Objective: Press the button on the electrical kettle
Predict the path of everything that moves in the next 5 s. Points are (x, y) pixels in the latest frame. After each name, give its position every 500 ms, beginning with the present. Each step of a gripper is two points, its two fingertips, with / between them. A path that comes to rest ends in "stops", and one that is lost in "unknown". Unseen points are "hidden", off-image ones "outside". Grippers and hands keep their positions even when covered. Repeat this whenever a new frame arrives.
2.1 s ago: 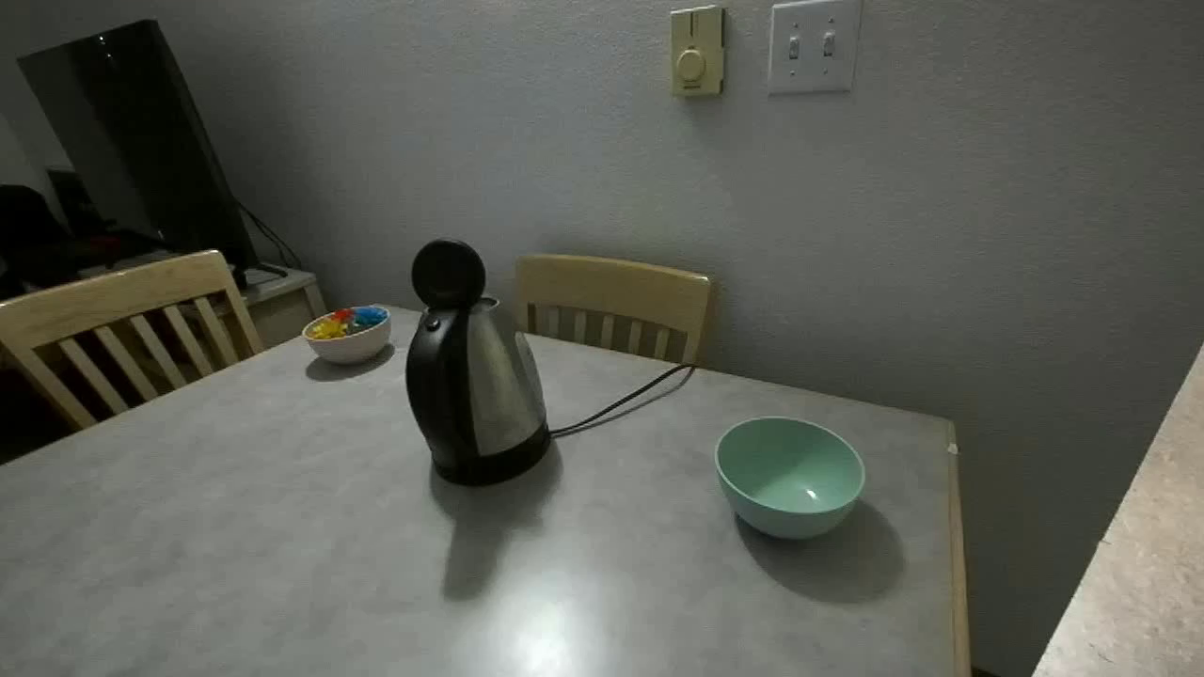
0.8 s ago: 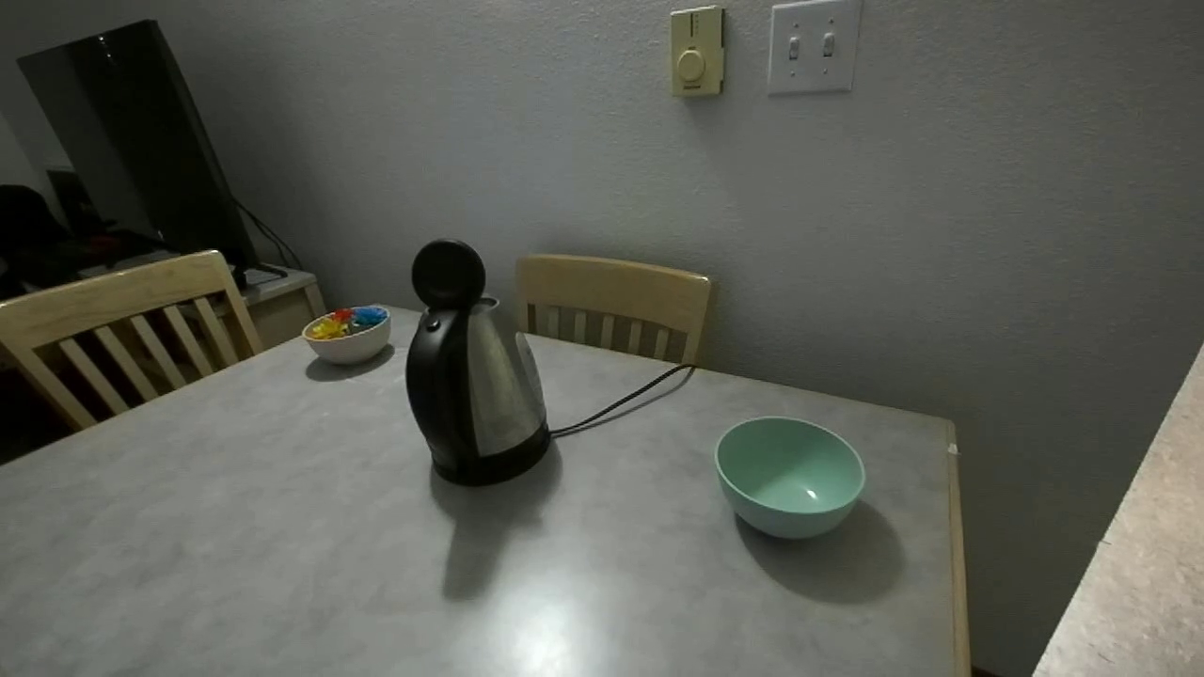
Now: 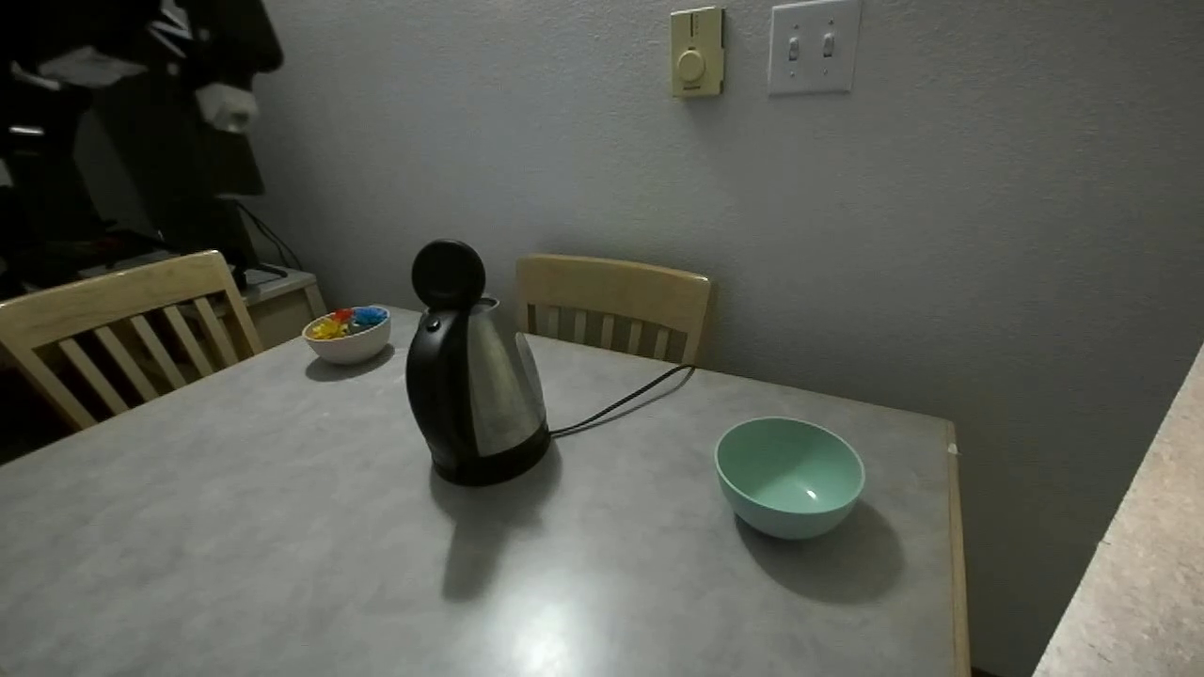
gripper: (234, 192)/(75, 239) (300, 207)/(151, 247) (408, 281)/(324, 293) (413, 293)/(385, 298) (424, 259)/(423, 259) (444, 297)/(444, 297) (459, 312)/(458, 313) (466, 307)/(466, 307) (428, 318)/(428, 318) stops

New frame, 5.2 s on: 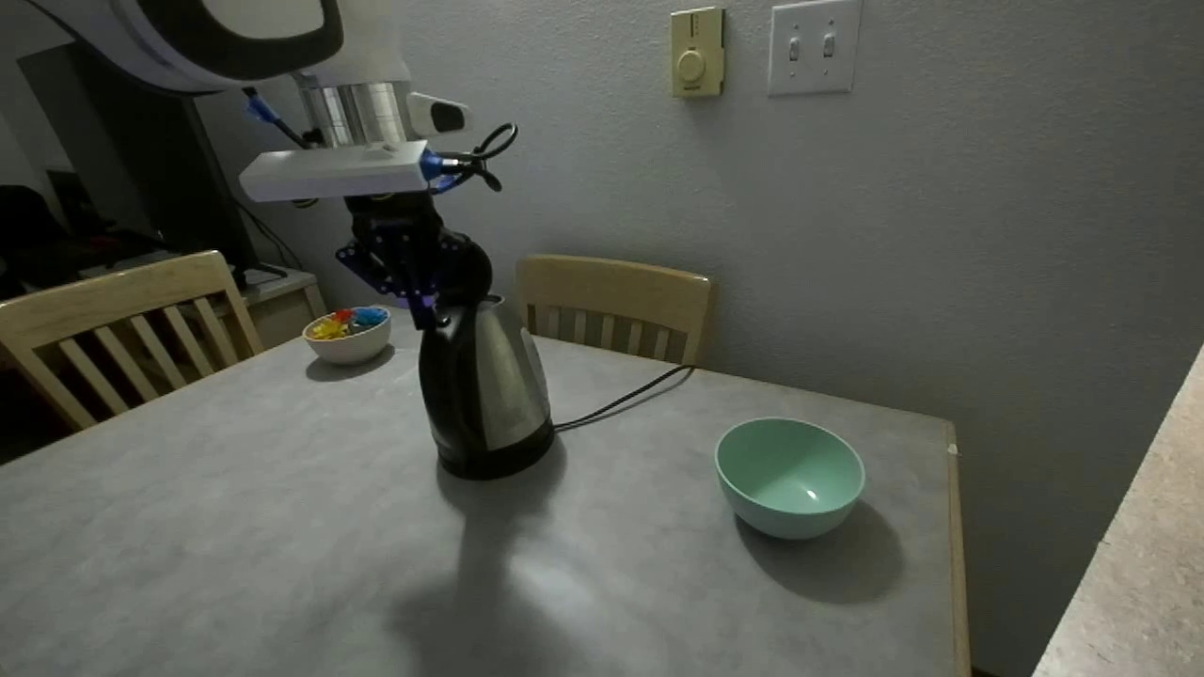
gripper: (428, 327)/(427, 327) (439, 315)/(438, 315) (446, 311)/(445, 312) (459, 304)/(458, 304) (463, 293)/(463, 294) (465, 308)/(464, 309) (465, 305)/(465, 305) (429, 288)/(428, 288) (400, 302)/(372, 303) (423, 296)/(332, 300) (417, 286)/(301, 285)

